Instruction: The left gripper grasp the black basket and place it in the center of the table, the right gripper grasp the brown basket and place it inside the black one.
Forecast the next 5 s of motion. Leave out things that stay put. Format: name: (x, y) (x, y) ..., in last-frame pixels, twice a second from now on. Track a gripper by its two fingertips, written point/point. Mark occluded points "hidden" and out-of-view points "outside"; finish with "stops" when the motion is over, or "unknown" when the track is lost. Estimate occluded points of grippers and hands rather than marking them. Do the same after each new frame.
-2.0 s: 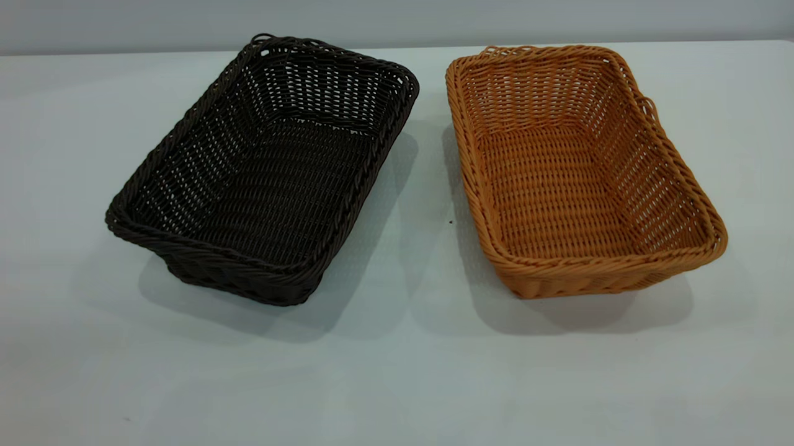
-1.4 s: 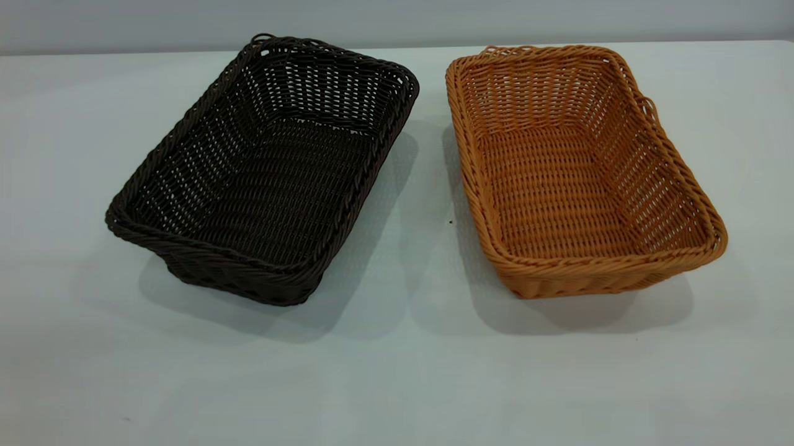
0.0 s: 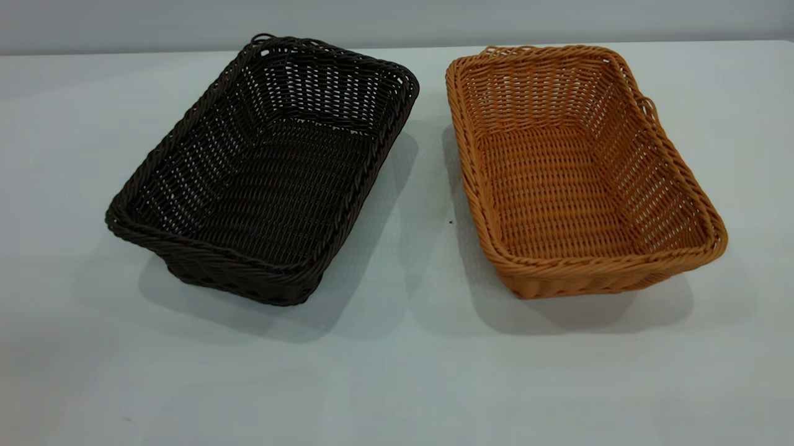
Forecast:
black wicker basket: (267, 172) (267, 172) (267, 172) (267, 172) (267, 172) (267, 172) (267, 172) (267, 172) (267, 173) (270, 176) (334, 190)
brown wicker basket: (574, 173) (574, 173) (574, 173) (574, 173) (574, 173) (574, 173) (574, 173) (574, 173) (571, 170) (552, 146) (544, 61)
robot's left gripper: outside outside outside outside outside outside/(14, 7) (149, 80)/(189, 74) (169, 112)/(208, 109) (197, 159)/(222, 157) (211, 160)/(217, 160) (281, 143)/(284, 146)
robot's right gripper: outside outside (691, 116)/(742, 187) (539, 198)/(563, 270) (544, 227)/(568, 287) (579, 246)/(603, 301) (579, 246)/(602, 300) (579, 246)/(603, 300) (586, 255)/(601, 289) (596, 234)/(599, 242) (620, 72)/(623, 79)

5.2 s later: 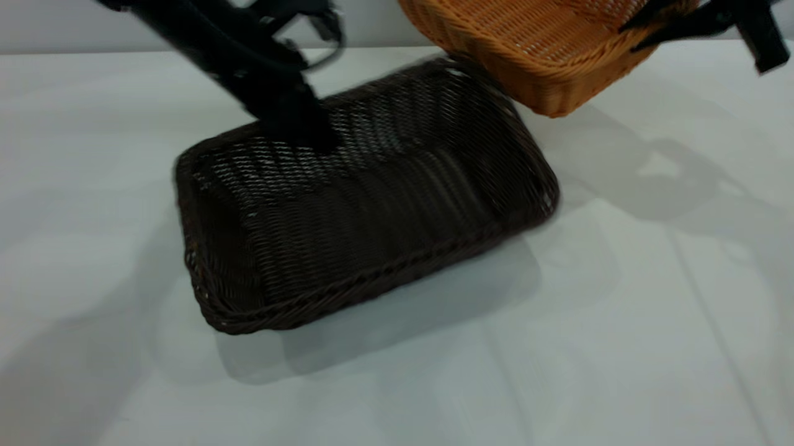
black wicker basket: (362, 197) (390, 224) (385, 223) (383, 217) (383, 217) (383, 217) (380, 218) stops
brown wicker basket: (541, 24) (530, 12) (530, 11) (564, 6) (518, 22) (393, 98) (367, 166) (374, 188) stops
robot's left gripper: (336, 144)/(338, 148) (394, 163)/(393, 168) (391, 157)/(391, 165) (399, 86)/(396, 122) outside outside outside outside outside outside outside
robot's right gripper: (624, 35)/(628, 41) outside/(628, 1) outside/(626, 1) outside outside (542, 70)/(548, 75) (538, 155)/(546, 159) (530, 151)/(564, 169) (561, 10)/(614, 33) outside outside

